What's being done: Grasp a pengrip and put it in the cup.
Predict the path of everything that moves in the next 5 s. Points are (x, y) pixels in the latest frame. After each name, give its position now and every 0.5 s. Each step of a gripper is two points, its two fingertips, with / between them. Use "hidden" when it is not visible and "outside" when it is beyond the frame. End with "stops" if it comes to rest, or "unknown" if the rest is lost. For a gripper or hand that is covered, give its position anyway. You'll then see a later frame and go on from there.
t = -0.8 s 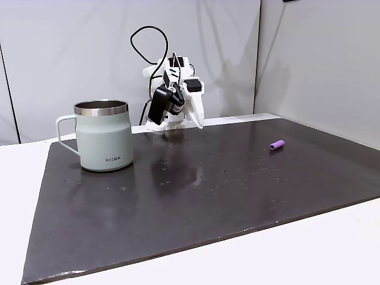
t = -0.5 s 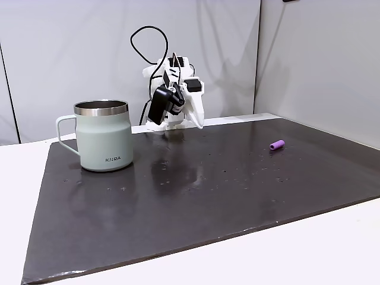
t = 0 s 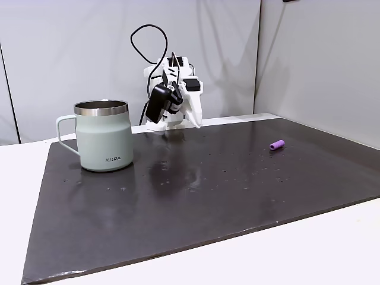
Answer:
purple pen grip: (277, 145) (277, 145) (277, 145) (277, 145) (277, 145) (277, 145) (274, 143) (263, 129) (213, 108) (153, 86) hidden
white robot gripper: (199, 128)/(197, 126) (214, 113)/(213, 113) (237, 123)/(231, 123) (259, 133)/(249, 133) (279, 142)/(265, 141) (285, 146)/(268, 144) (277, 145)/(269, 145) (264, 130)/(259, 130) (214, 109)/(209, 107) (154, 87)/(151, 84) (122, 79)/(122, 75)

